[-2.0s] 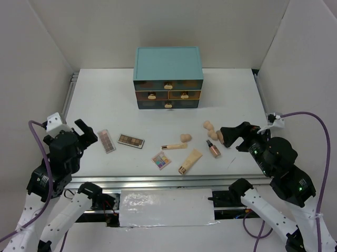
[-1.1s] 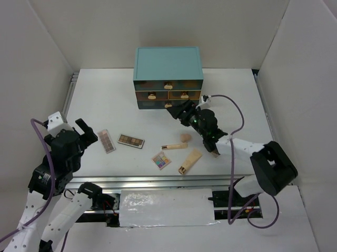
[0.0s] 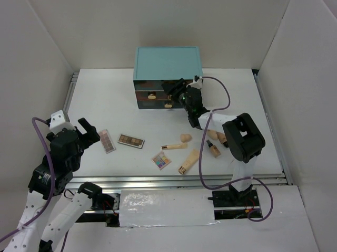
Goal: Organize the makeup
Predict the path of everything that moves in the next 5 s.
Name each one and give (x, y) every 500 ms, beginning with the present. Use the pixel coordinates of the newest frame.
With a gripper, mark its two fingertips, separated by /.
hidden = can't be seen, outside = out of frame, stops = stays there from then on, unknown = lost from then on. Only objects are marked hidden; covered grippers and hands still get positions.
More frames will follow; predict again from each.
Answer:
large beige makeup tube: (191, 161) (191, 161) (191, 161) (191, 161) (191, 161) (191, 161) (191, 161) (191, 161) hidden (175, 91) hidden
wide clear drawer with gold knob: (168, 85) (169, 87) (170, 94) (171, 98) stops
robot's left gripper: (75, 135)/(95, 126) (75, 135)/(95, 126) (75, 135)/(95, 126) (76, 135)/(96, 126) (96, 129)/(115, 126) (167, 152)/(185, 161) (183, 155)/(198, 164) (187, 161)/(191, 164) (189, 156)/(191, 159) (167, 94)/(169, 97) (162, 81)/(163, 84)
robot's right gripper: (164, 84)/(170, 89) (165, 87)/(169, 90) (167, 98)/(170, 101) (167, 103)/(174, 111) (192, 114)/(199, 123) (231, 123)/(239, 131) (233, 133)/(241, 136) (242, 137)/(248, 140) (252, 139)/(257, 141) (229, 129)/(239, 132) (220, 132)/(230, 133)

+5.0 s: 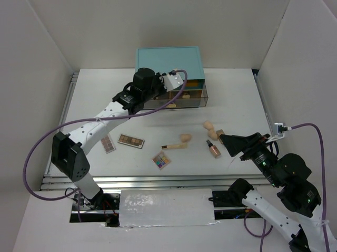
slim beige makeup tube: (174, 146) (174, 146) (174, 146) (174, 146) (174, 146) (174, 146) (174, 148) hidden hidden (201, 90) (201, 90)
robot's left gripper: (162, 81)/(163, 84) (159, 69)/(171, 85) (174, 100)/(183, 120) (175, 128)/(180, 142) (175, 134)/(179, 146) (175, 142)/(178, 151) (175, 145)/(177, 150) (184, 131)/(186, 136) (187, 86)/(190, 93) (173, 82)/(177, 94) (124, 51)/(150, 60)
robot's right gripper: (220, 132)/(230, 133) (216, 129)/(227, 130) (212, 132)/(223, 131) (217, 137)/(226, 134) (217, 138)/(226, 135) (215, 137)/(224, 133) (216, 137)/(225, 133) (219, 137)/(228, 133) (222, 135)/(230, 131) (217, 132)/(226, 129) (190, 119)/(190, 119)

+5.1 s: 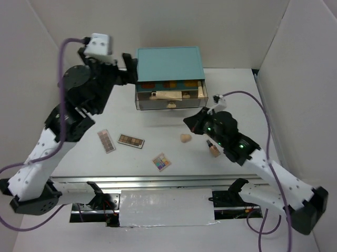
wide clear drawer with gold knob: (171, 98) (171, 95) (170, 86) (168, 83) stops
small clear drawer with gold knob: (186, 95) (186, 95) (186, 95) (184, 93) (184, 92) (184, 92) (184, 95) (185, 103) stops
robot's left gripper: (112, 56)/(139, 60) (103, 124)/(125, 126) (98, 127)/(120, 129) (98, 127)/(119, 129) (100, 128)/(121, 130) (102, 128)/(123, 132) (103, 128)/(124, 132) (103, 129)/(124, 132) (107, 129)/(128, 133) (134, 130)/(153, 136) (184, 135)/(201, 142)
robot's right gripper: (185, 119)/(185, 119) (173, 105)/(173, 105) (170, 91)/(170, 91) (164, 90)/(165, 90) (182, 102)/(191, 111) (180, 89)/(186, 96) (183, 91)/(186, 94) (186, 106)/(189, 110) (191, 103)/(197, 110) (208, 118)/(219, 125) (230, 120)/(242, 127)

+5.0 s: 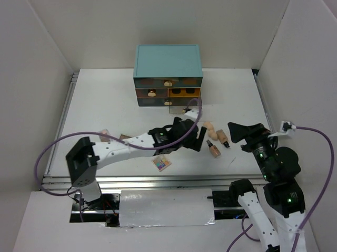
foundation bottle with black cap: (214, 149) hidden hidden hidden hidden hidden hidden (182, 98) (183, 101) (184, 107) (184, 107)
robot's left gripper: (184, 135)/(201, 142) (204, 142)/(223, 144) (204, 147)/(218, 148) (197, 154)/(206, 155) (201, 128)/(211, 132) (183, 85)/(189, 94) (183, 86)/(190, 102) (167, 64)/(186, 76) (102, 123)/(123, 123) (102, 139)/(123, 140) (103, 137)/(124, 138)
robot's right gripper: (230, 120)/(242, 127) (247, 129)/(260, 136) (243, 135)/(256, 139) (244, 137)/(257, 141) (244, 137)/(257, 140) (237, 132)/(252, 134) (235, 130)/(250, 132) (217, 122)/(233, 131) (224, 119)/(239, 128) (219, 127)/(233, 134) (217, 134)/(232, 140)

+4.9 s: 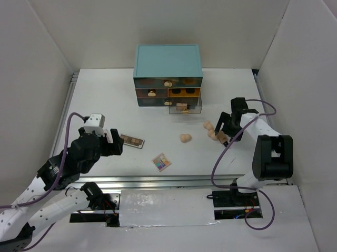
foundation bottle with black cap: (223, 138) (223, 138) (224, 139) (225, 139) (225, 138) (225, 125) (187, 102) (182, 90) (187, 96) (184, 97) (183, 97)
robot's right gripper: (217, 134)/(231, 140) (219, 133)/(232, 139) (218, 135)/(230, 140) (222, 134)/(231, 138) (223, 136)/(229, 138) (224, 123)/(230, 126) (189, 95)/(191, 101) (188, 84)/(188, 91) (194, 93)/(195, 99) (188, 88)/(190, 100) (193, 91)/(193, 91)

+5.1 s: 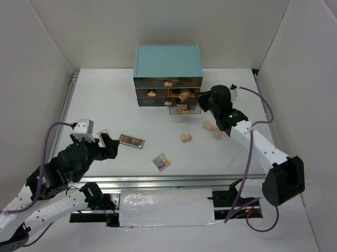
foundation bottle with black cap: (184, 107) (184, 107) (184, 101) (182, 93) hidden hidden hidden hidden hidden hidden hidden
small clear drawer with gold knob: (185, 104) (185, 104) (184, 101) (184, 96) (184, 92) stops
robot's left gripper: (100, 139)/(120, 140) (97, 139)/(117, 139) (94, 140)/(114, 138) (95, 140)/(115, 139) (101, 139)/(121, 138) (130, 125)/(149, 124) (140, 108)/(154, 103) (146, 96)/(156, 91) (148, 96)/(156, 92) (151, 98)/(155, 96) (148, 96)/(159, 92)
robot's right gripper: (196, 94)/(196, 94) (188, 112)/(188, 112) (185, 104)/(185, 104) (185, 95)/(185, 95) (186, 91)/(186, 91) (191, 97)/(194, 104) (205, 123)/(207, 123) (206, 124)/(213, 121) stops

